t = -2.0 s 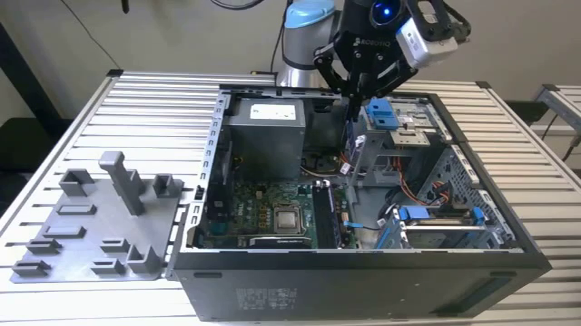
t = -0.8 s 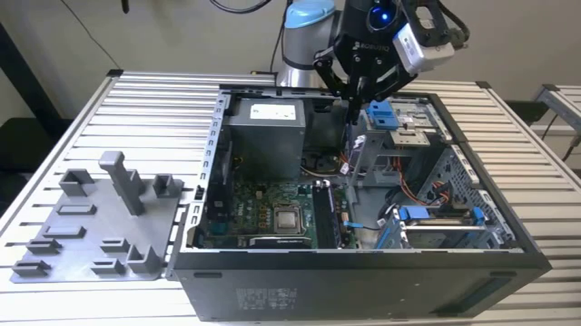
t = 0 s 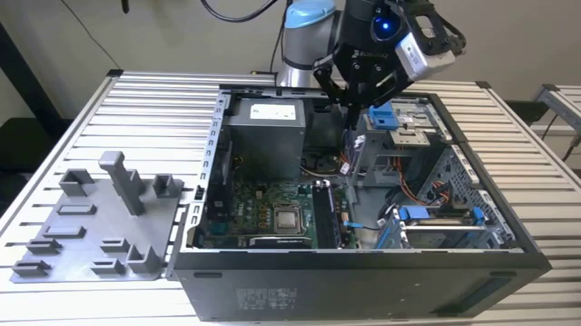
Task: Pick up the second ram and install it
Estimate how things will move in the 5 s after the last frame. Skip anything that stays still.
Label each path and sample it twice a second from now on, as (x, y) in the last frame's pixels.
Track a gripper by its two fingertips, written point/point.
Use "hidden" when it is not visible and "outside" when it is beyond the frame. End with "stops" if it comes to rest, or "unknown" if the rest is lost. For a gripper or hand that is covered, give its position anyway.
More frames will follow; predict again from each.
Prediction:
RAM stick: (350, 134) (349, 139) (348, 143) (346, 149) (344, 153) (343, 157) (342, 162) (341, 168) (341, 174) (340, 179) (338, 184)
gripper: (349, 125)/(347, 125) (348, 130)/(346, 129) (347, 135)/(345, 135) (345, 139)/(343, 139) (344, 144)/(342, 144) (342, 148)/(340, 148) (343, 150)/(341, 150) (342, 156)/(340, 156) (342, 165)/(340, 165) (340, 170)/(338, 170) (338, 174)/(336, 174)

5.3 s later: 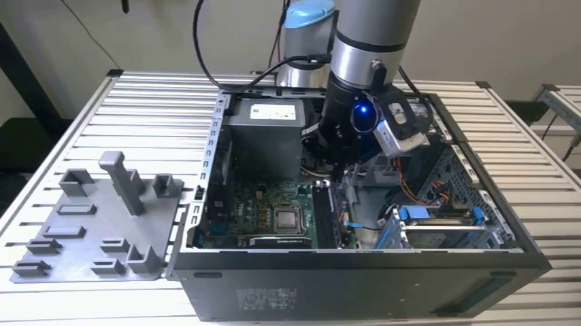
RAM stick: (337, 187) (335, 191) (332, 195) (330, 199) (329, 203) (327, 206) (326, 208) (325, 210) stops
gripper: (337, 177)/(335, 177) (335, 180)/(333, 181) (331, 184)/(329, 184) (330, 188)/(328, 188) (329, 192)/(327, 192) (328, 194)/(326, 194) (327, 197)/(326, 197) (326, 200)/(325, 200) stops

